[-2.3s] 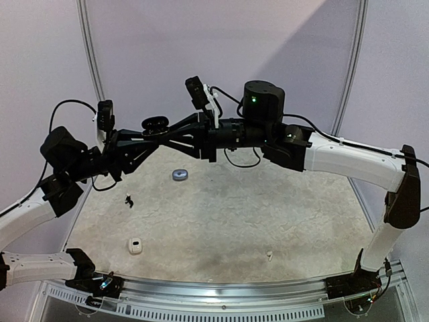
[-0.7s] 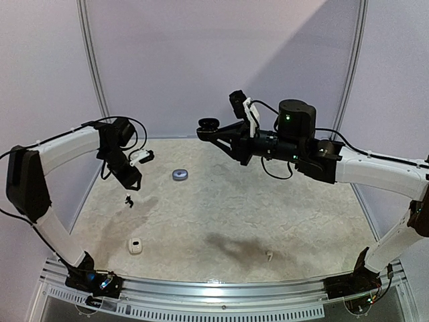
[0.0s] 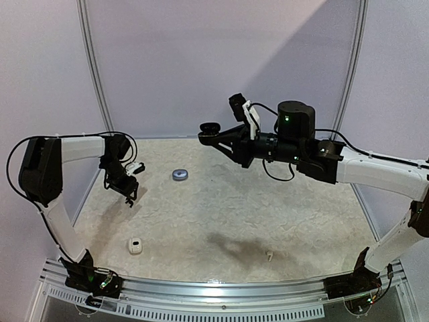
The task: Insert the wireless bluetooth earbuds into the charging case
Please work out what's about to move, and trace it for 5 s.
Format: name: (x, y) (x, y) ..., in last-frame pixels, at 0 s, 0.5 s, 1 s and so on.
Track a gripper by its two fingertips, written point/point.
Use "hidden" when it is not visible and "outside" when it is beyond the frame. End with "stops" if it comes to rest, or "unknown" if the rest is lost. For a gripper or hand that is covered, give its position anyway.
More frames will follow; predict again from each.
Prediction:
black charging case: (210, 134) (210, 135) (210, 135) (210, 136) (211, 137) (216, 136) (229, 134) (222, 130) (195, 127) (177, 130) (172, 131)
black earbud: (131, 203) (131, 203) (131, 203) (132, 204) (141, 207) (181, 214) (205, 220) stops
robot's left gripper: (126, 194)/(135, 199) (127, 200)/(135, 204) (128, 200)/(134, 203) (129, 202)/(134, 205) (137, 206)/(139, 207) (180, 213)/(182, 214) (205, 218)/(212, 223) (186, 185)/(194, 198) (154, 143)/(154, 166) (164, 136)/(161, 152) (167, 137)/(166, 143)
robot's right gripper: (211, 142)/(215, 138) (211, 143)/(215, 139) (211, 143)/(215, 139) (211, 143)/(215, 140) (212, 145)/(215, 141) (217, 144)/(221, 140) (234, 143)/(238, 139) (231, 140)/(234, 135) (200, 138)/(202, 132) (179, 143)/(180, 136) (178, 143)/(179, 136)

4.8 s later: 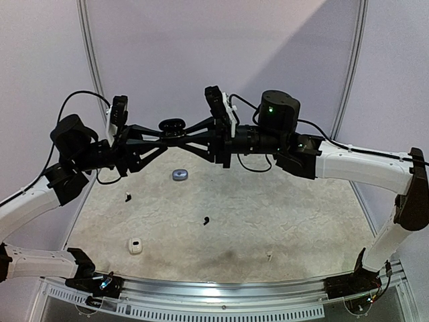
black charging case: (172, 132) (169, 131) (156, 138) (153, 142) (154, 144) (154, 145) stops
black earbud: (206, 221) (206, 221) (206, 221) (206, 221) (206, 221) hidden hidden (213, 222) (214, 222) (213, 225) (214, 216)
robot's left gripper: (167, 137)/(166, 146) (166, 135)/(166, 140) (151, 143)/(153, 146) (147, 148)/(150, 152) (148, 149)/(151, 153) stops
robot's right gripper: (178, 143)/(179, 136) (176, 141)/(178, 132) (199, 153)/(211, 152) (200, 208)/(213, 204) (206, 220)/(211, 218) (217, 228)/(224, 223) (213, 229)/(219, 223) (206, 220)/(210, 216) (208, 221)/(210, 218) (209, 224)/(211, 221) (210, 216)/(212, 213)

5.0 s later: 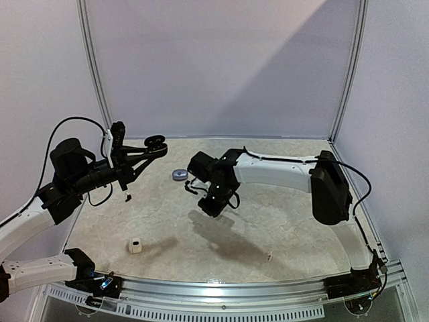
black charging case: (156, 147) (157, 132) (158, 121) (159, 117) (160, 118) (160, 118) stops
black earbud: (214, 215) (203, 98) (180, 96) (166, 106) (162, 112) (160, 114) (160, 115) (160, 115) (161, 116) stops
robot's left gripper: (150, 151)/(153, 156) (151, 138)/(154, 144) (151, 120)/(153, 125) (154, 122)/(157, 128) (155, 124)/(157, 129) stops
robot's right gripper: (210, 213)/(212, 210) (202, 86)/(207, 83) (171, 95)/(175, 90) (161, 108)/(165, 102) (162, 110)/(165, 104) (161, 111)/(164, 105) (163, 111)/(166, 105) (162, 114)/(167, 104) (163, 114)/(166, 107) (163, 116)/(168, 106) (163, 117)/(170, 106)

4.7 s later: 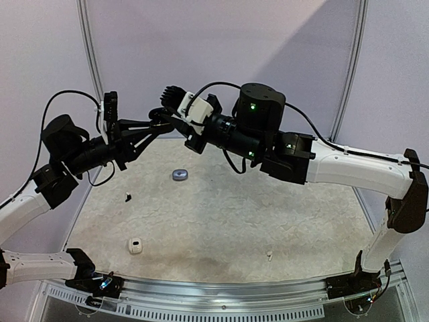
black earbud: (162, 117) (163, 119) (162, 119) (165, 118) (166, 118) (167, 119) (167, 119) (168, 121) stops
robot's right gripper: (163, 116)/(168, 106) (164, 118)/(171, 106) (164, 119)/(174, 102) (162, 133)/(176, 102) (183, 106)/(190, 93) (177, 118)/(177, 117) (173, 120)/(173, 120) (171, 119)/(171, 119) (169, 118)/(169, 118) (168, 117)/(171, 111) (167, 107)/(171, 100)

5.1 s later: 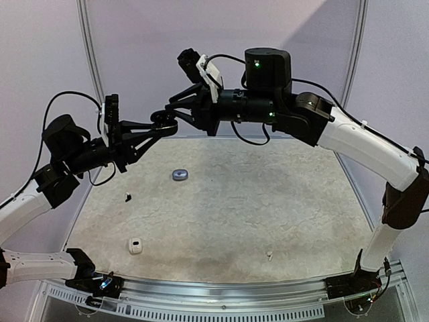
black charging case: (164, 123) (165, 125) (165, 126) (172, 144) (188, 173) (196, 180) (197, 176) (195, 175) stops
black earbud: (169, 123) (170, 125) (170, 126) (177, 146) (192, 176) (200, 182) (202, 178) (200, 176) hidden hidden (198, 174)
robot's left gripper: (158, 128)/(159, 134) (158, 129)/(160, 135) (158, 129)/(160, 134) (164, 145)/(165, 152) (183, 177)/(182, 186) (191, 181)/(190, 190) (190, 178)/(191, 186) (187, 178)/(189, 185) (187, 177)/(189, 184) (187, 177)/(189, 184) (186, 173)/(188, 180)
robot's right gripper: (167, 109)/(170, 102) (168, 114)/(170, 109) (171, 115)/(175, 108) (198, 113)/(204, 102) (212, 158)/(216, 140) (230, 155)/(237, 142) (206, 172)/(214, 160) (197, 170)/(205, 162) (194, 174)/(203, 165) (195, 177)/(206, 167) (201, 157)/(213, 152)

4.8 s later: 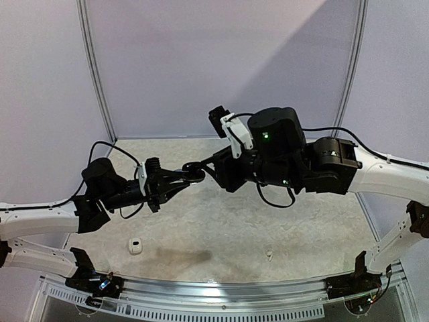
black charging case: (194, 172) (193, 170) (192, 168) (192, 167) (192, 167) (192, 168) (192, 168) (192, 169) (190, 166) (173, 170) (160, 168)
black earbud: (198, 174) hidden hidden hidden hidden hidden hidden (198, 184) (195, 264) (178, 296) (178, 296)
robot's left gripper: (186, 175)/(189, 182) (184, 169)/(187, 175) (184, 169)/(187, 175) (184, 169)/(187, 175) (185, 170)/(188, 176) (185, 170)/(188, 177) (185, 171)/(188, 178) (185, 172)/(188, 179) (183, 170)/(187, 176) (167, 174)/(170, 178) (154, 173)/(158, 177)
robot's right gripper: (201, 165)/(213, 158) (186, 153)/(201, 152) (189, 164)/(201, 164) (191, 167)/(202, 167) (192, 166)/(202, 166) (194, 166)/(200, 166) (195, 167)/(200, 166) (200, 160)/(200, 160) (205, 168)/(206, 168) (190, 206)/(202, 200) (176, 291)/(168, 273)

